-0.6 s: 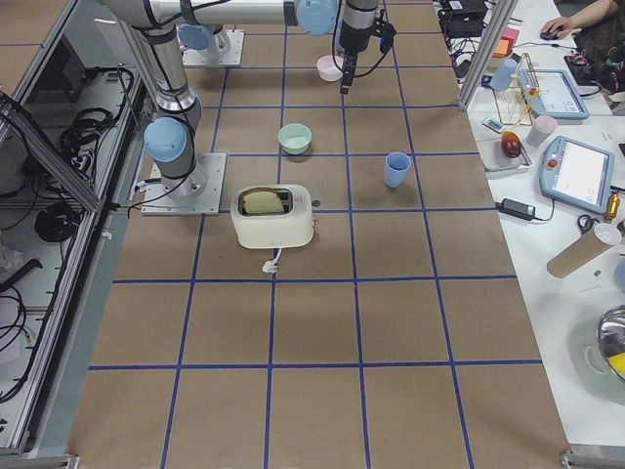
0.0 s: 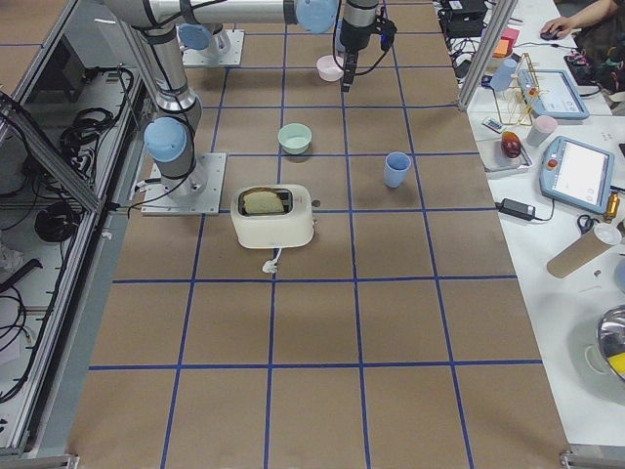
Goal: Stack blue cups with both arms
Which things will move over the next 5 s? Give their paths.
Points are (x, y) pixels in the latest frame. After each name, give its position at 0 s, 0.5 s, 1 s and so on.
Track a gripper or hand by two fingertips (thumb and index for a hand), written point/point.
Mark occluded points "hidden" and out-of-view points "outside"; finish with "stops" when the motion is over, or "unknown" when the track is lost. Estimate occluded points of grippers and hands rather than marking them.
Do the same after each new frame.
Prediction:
blue cup: hidden hidden hidden hidden hidden hidden hidden (359, 27) (372, 46) (379, 62) (382, 78)
right gripper: (345, 92)/(346, 85) (345, 92)/(346, 85) (345, 92)/(346, 85) (347, 94)/(348, 87) (351, 98)/(352, 91) (363, 112)/(363, 104) (389, 143)/(388, 133) (413, 173)/(411, 162) (405, 181)/(404, 169) (400, 183)/(399, 170) (396, 180)/(395, 168)
left gripper: outside outside outside outside outside outside outside (361, 29)/(361, 22) (374, 48)/(373, 40) (380, 57)/(379, 48) (382, 59)/(382, 51)
human hand: (556, 37)/(541, 33) (564, 33)/(552, 29) (573, 28)/(564, 25) outside outside outside outside outside outside outside outside

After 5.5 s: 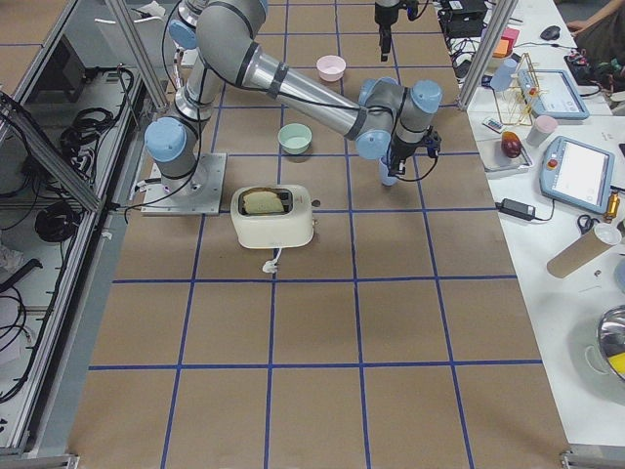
blue cup: (391, 168) (387, 125) (383, 82) (383, 71) (385, 74) (387, 77) (387, 79) stops
right gripper: (392, 177)/(392, 165) (385, 132)/(386, 122) (379, 87)/(380, 78) (378, 73)/(379, 66) (380, 75)/(380, 67) (381, 77)/(381, 69) (382, 81)/(382, 73) (382, 87)/(382, 78) (382, 93)/(383, 84) (368, 97)/(369, 88) (344, 100)/(345, 92)

